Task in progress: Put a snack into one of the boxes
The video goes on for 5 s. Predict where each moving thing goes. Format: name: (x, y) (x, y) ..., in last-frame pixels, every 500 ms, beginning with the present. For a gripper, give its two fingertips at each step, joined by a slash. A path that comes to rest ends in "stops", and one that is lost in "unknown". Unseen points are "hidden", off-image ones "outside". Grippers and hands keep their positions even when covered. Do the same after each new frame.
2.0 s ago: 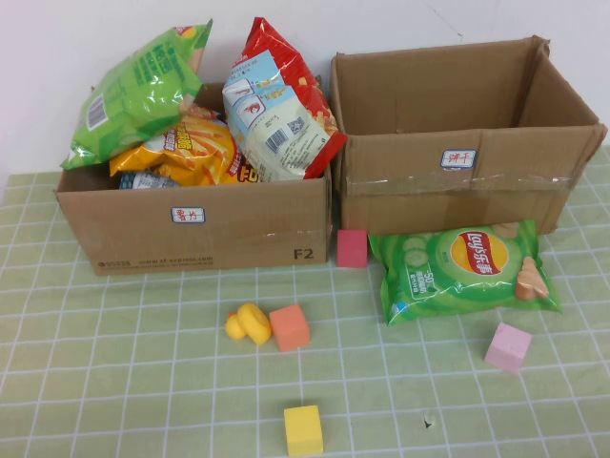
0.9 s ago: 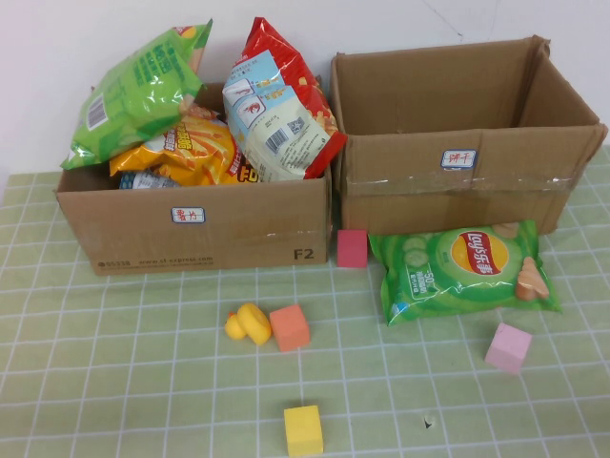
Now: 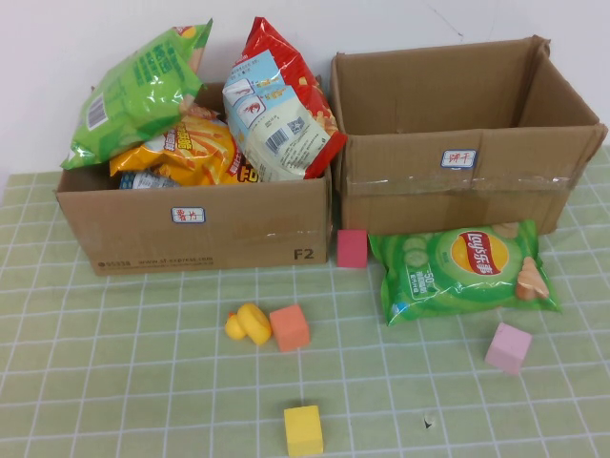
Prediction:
green Lay's chip bag: (464, 270) (464, 270) (464, 270) (464, 270) (463, 270) (444, 269) (369, 193) (267, 27) (238, 55) (234, 73) (232, 84)
light green chip bag with barcode: (137, 94) (137, 94) (137, 94) (137, 94) (137, 94) (137, 94) (137, 94) (138, 98) (137, 111) (126, 113) (120, 114)
black robot gripper: outside outside outside (523, 281)/(527, 268) (481, 267)/(485, 241) (472, 258)/(468, 221) (380, 142)/(382, 129) outside (255, 7)/(264, 17) (261, 16)/(266, 25) (264, 22)/(267, 31)

